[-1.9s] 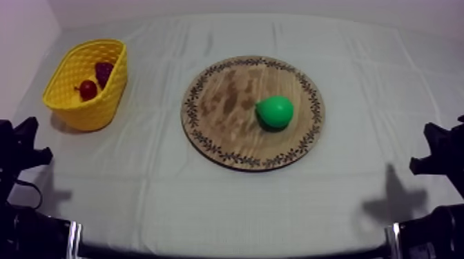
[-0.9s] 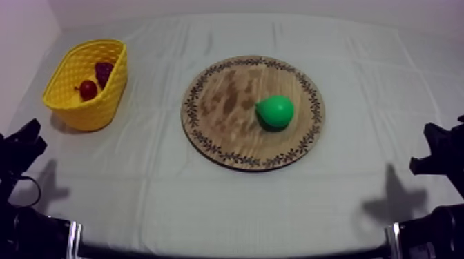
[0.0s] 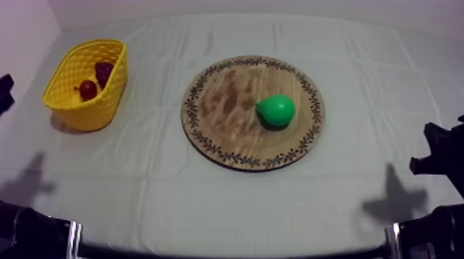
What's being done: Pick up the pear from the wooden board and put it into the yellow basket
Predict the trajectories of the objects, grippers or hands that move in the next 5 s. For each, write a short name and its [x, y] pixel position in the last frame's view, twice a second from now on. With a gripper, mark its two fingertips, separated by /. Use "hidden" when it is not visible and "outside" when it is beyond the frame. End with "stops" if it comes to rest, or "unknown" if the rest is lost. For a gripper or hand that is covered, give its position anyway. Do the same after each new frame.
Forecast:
green pear: [276, 111] [276, 111] [276, 111] [276, 111] [276, 111] [276, 111] [276, 111] [276, 111] [276, 111] [276, 108] [277, 101]
robot's left gripper: [13, 84]/[13, 84] [11, 0]/[11, 0] outside outside [241, 1]/[241, 1] [266, 58]/[266, 58] [255, 50]/[265, 62] [229, 52]/[251, 97] [243, 67]/[258, 113] [267, 78]/[277, 123] [273, 88]/[283, 130]

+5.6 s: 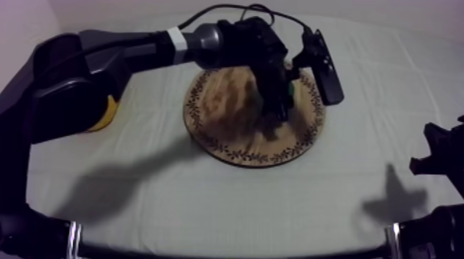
green pear: [278, 93] [240, 49] [147, 20] [65, 46] [77, 69] [82, 74] [86, 82] [97, 95] stops
robot's left gripper: [269, 80]/[279, 107] [234, 43]/[250, 69] [128, 12]/[150, 31] [60, 43]/[85, 50] [71, 68]/[97, 72] [76, 71]/[101, 75] [70, 72]/[105, 78] [66, 67]/[105, 71] [63, 53]/[89, 55] [46, 40]/[52, 40] [12, 62]/[13, 62]

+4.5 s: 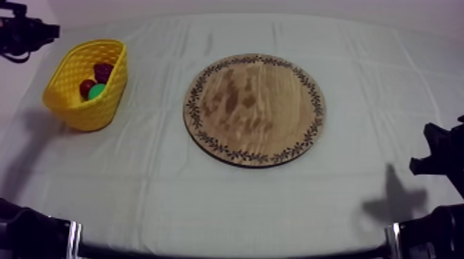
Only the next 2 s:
robot's left gripper: [46, 40]/[52, 40] [12, 62]/[13, 62] outside [13, 98]/[13, 98] [40, 119]/[40, 119]

